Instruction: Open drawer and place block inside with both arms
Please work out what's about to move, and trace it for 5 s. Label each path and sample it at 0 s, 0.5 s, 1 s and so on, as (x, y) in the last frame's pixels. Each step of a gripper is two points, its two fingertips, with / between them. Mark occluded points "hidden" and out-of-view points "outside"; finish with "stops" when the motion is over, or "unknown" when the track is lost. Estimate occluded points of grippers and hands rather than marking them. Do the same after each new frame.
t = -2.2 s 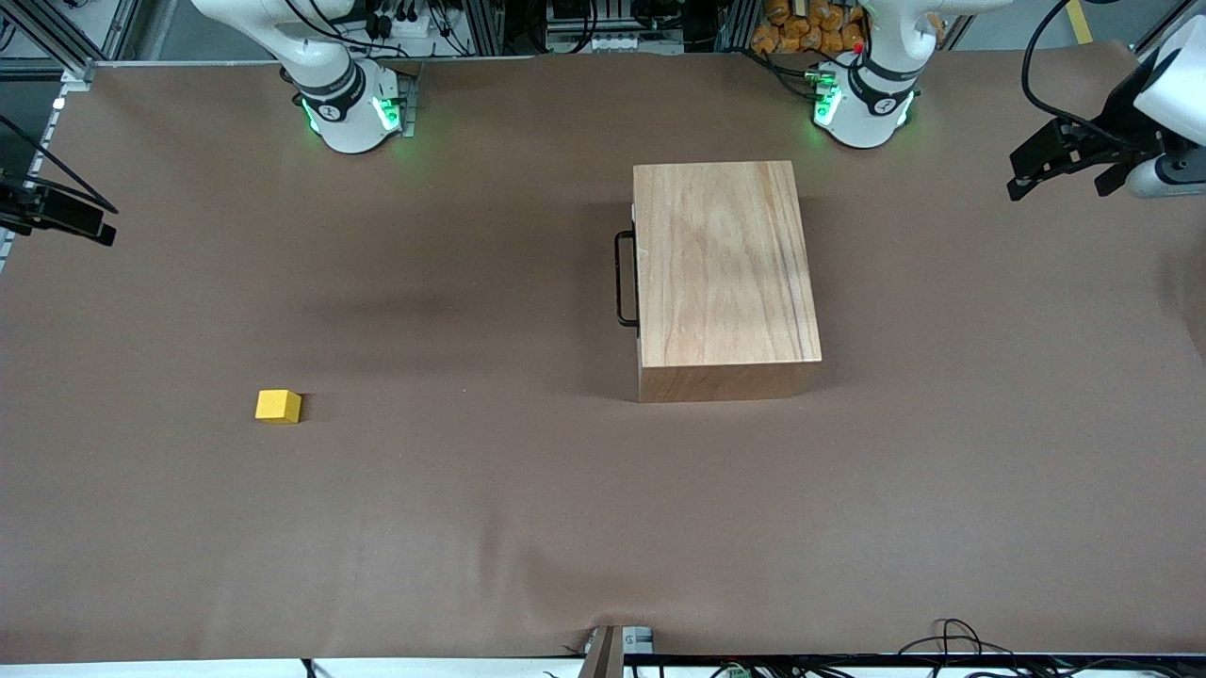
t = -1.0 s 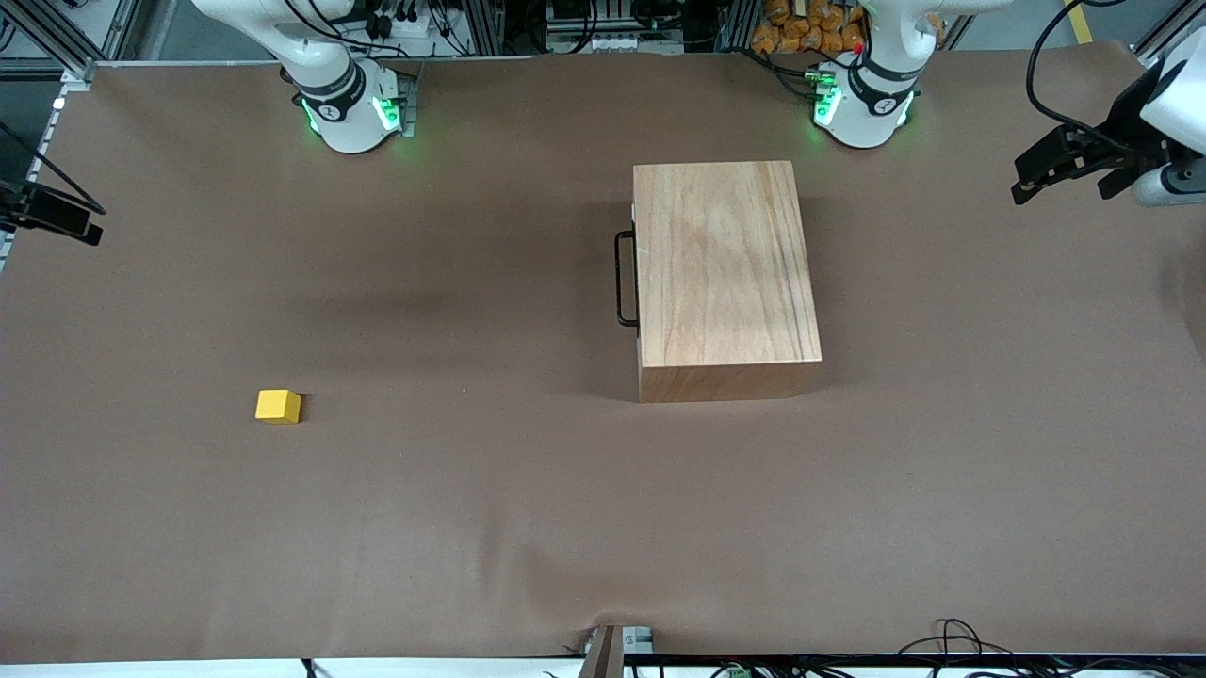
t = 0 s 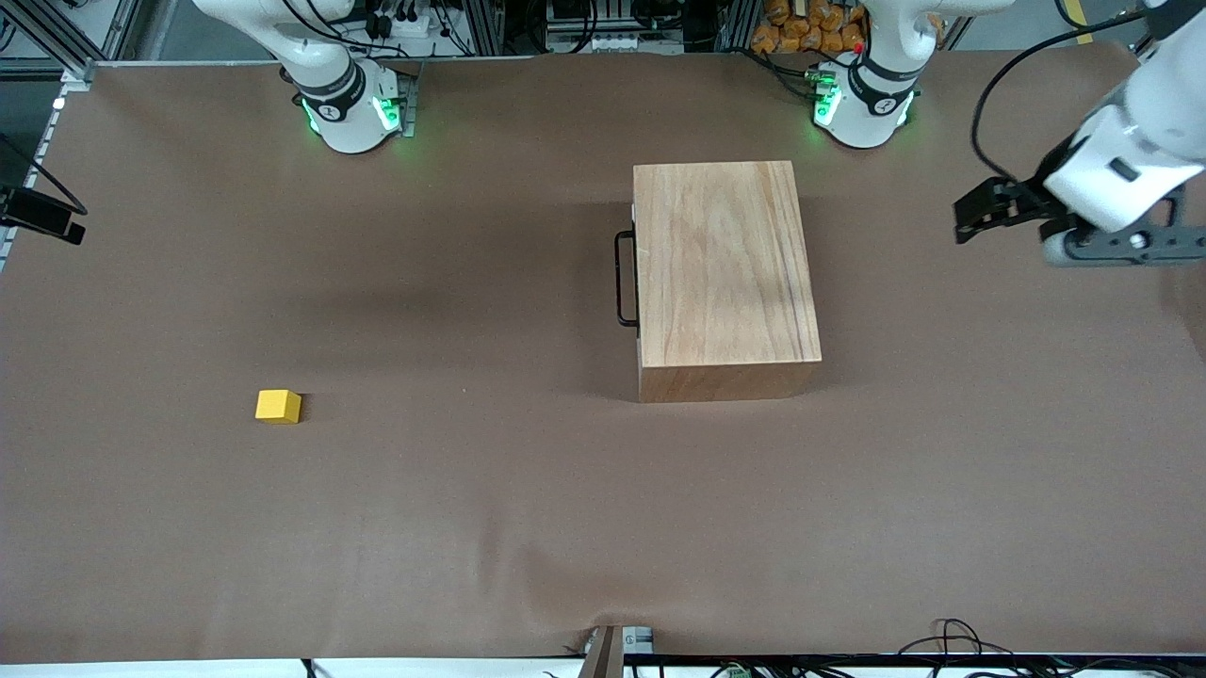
wooden drawer with black handle: (709, 279) (709, 279) (709, 279) (709, 279) (709, 279) (709, 279) (704, 279) (697, 279) (677, 279) (660, 279) (648, 279)
robot's left gripper: (960, 236)/(1038, 236) (771, 276)/(842, 277) (640, 310)/(703, 305) (560, 310)/(616, 297) (568, 306)/(620, 292) (577, 298)/(626, 284) (568, 296)/(618, 286) (556, 298)/(605, 291) (531, 298)/(582, 293) (513, 295)/(564, 293) (502, 292)/(553, 292)
robot's right gripper: (2, 221)/(79, 235) (1, 221)/(77, 235) (2, 222)/(79, 235) (5, 223)/(81, 236) (7, 224)/(83, 238) (5, 225)/(82, 240) (3, 238)/(78, 253) (9, 253)/(84, 268) (38, 300)/(109, 313) (84, 338)/(148, 350) (181, 386)/(229, 399)

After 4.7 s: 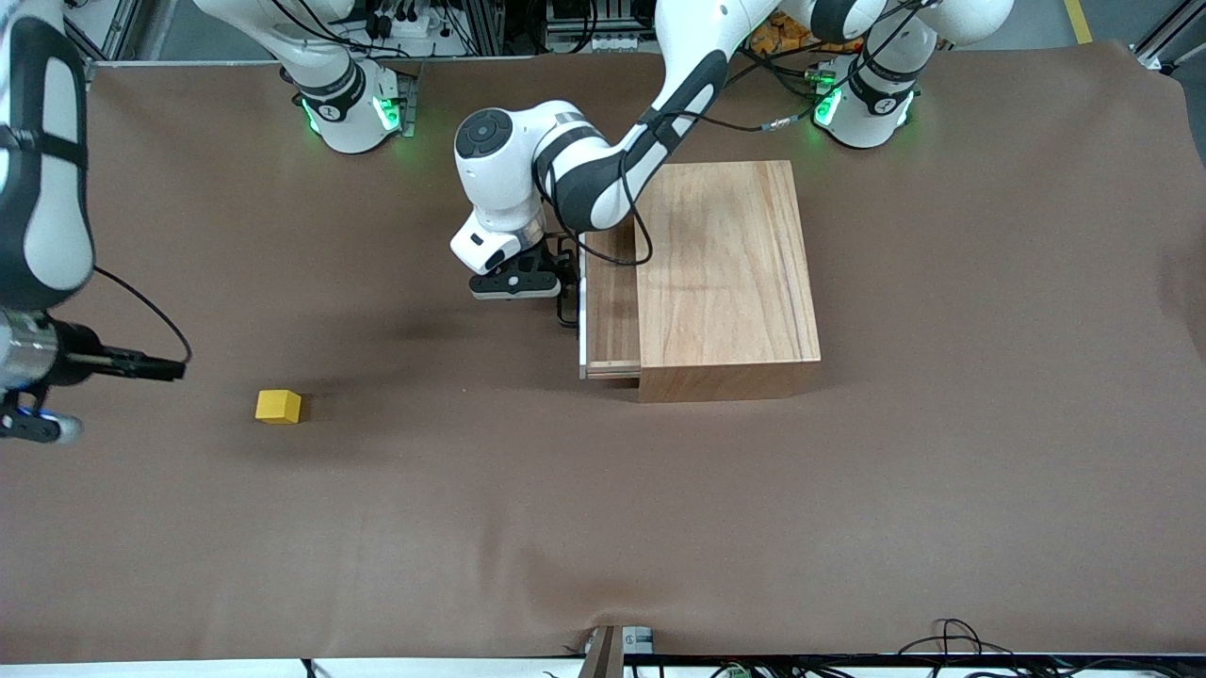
yellow block: (279, 407) (279, 407) (279, 407) (279, 407) (279, 407) (278, 407) (277, 407) (277, 407) (272, 407) (271, 407) (216, 392)
robot's left gripper: (508, 294)/(560, 292) (499, 292)/(550, 291) (499, 290)/(551, 289) (500, 289)/(552, 287) (500, 289)/(552, 287) (501, 289)/(552, 287) (507, 284)/(558, 279) (508, 282)/(559, 275) (497, 252)/(556, 243) (637, 236)/(711, 220) (922, 220)/(1013, 211)
robot's right gripper: (124, 360)/(182, 371) (210, 392)/(256, 402) (235, 396)/(281, 400) (248, 410)/(295, 410) (259, 408)/(306, 406) (240, 408)/(288, 402) (244, 408)/(291, 403) (246, 408)/(292, 404) (257, 409)/(288, 406) (259, 409)/(287, 406) (233, 408)/(262, 404)

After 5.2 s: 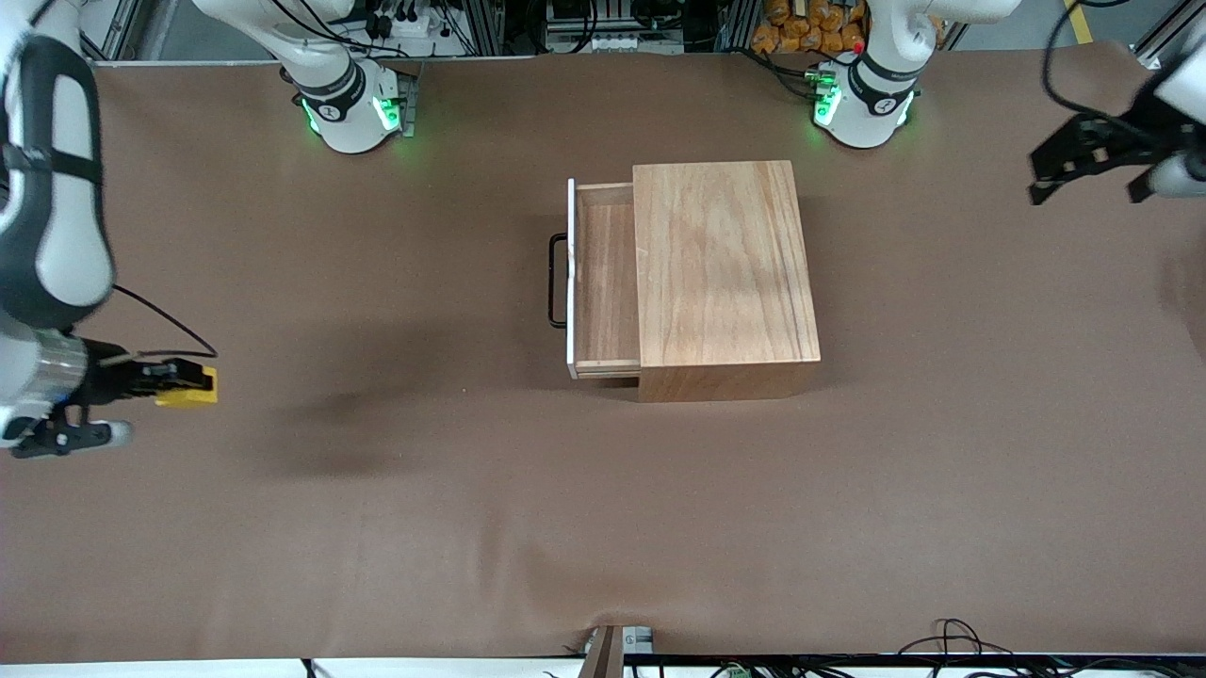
yellow block: (187, 384) (185, 329) (357, 311) (491, 292) (557, 269) (593, 260) (604, 264) stops
robot's left gripper: (1030, 199)/(1121, 196) (1054, 205)/(1139, 203) (1070, 210)/(1156, 207) (1060, 235)/(1145, 232) (1069, 235)/(1156, 231) (1071, 235)/(1157, 231) (1073, 224)/(1161, 227) (1077, 216)/(1165, 220) (1055, 216)/(1143, 222) (1026, 215)/(1113, 220) (1029, 216)/(1115, 218)
robot's right gripper: (180, 390)/(212, 385) (176, 332)/(211, 326) (349, 318)/(386, 306) (475, 291)/(511, 279) (542, 264)/(577, 256) (585, 260)/(618, 256) (590, 261)/(622, 258) (572, 261)/(628, 257) (469, 261)/(531, 256) (284, 278)/(347, 268) (145, 239)/(213, 230)

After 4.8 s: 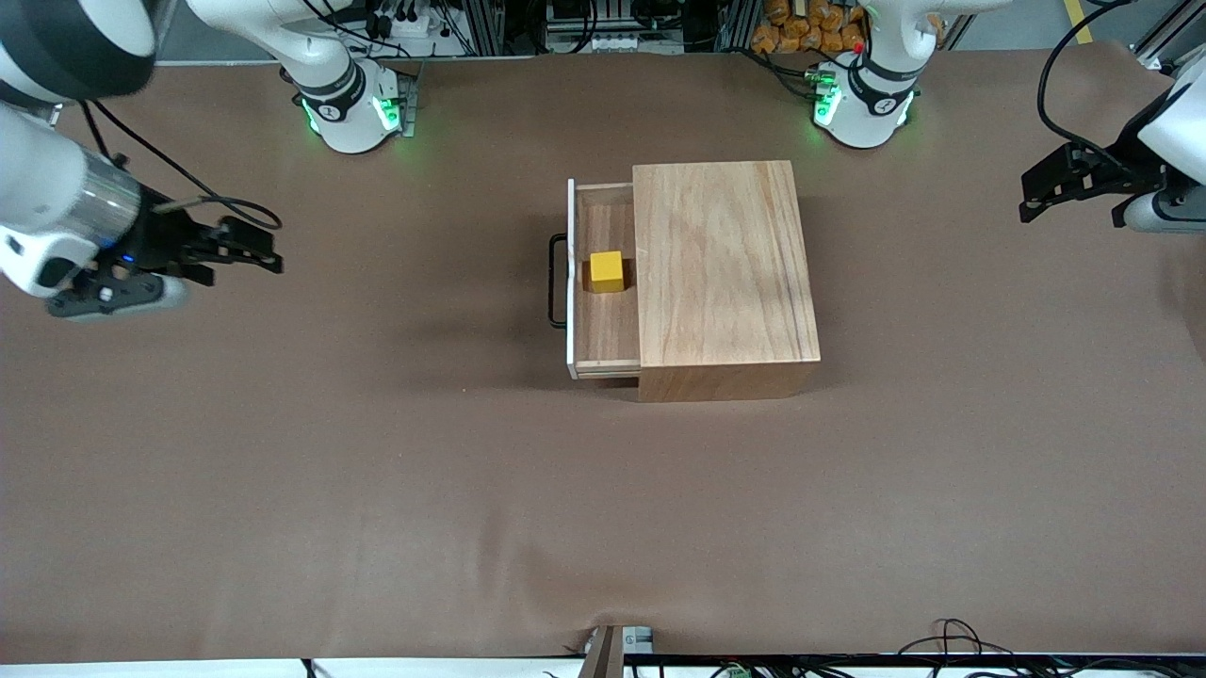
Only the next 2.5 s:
robot's left gripper: (1026, 216)/(1112, 219) (1033, 225)/(1119, 226) (1038, 241)/(1124, 242) stops
robot's right gripper: (216, 277)/(279, 265) (77, 210)/(151, 203) (69, 199)/(143, 191) (75, 196)/(147, 189) (73, 219)/(145, 214) (66, 221)/(139, 217)

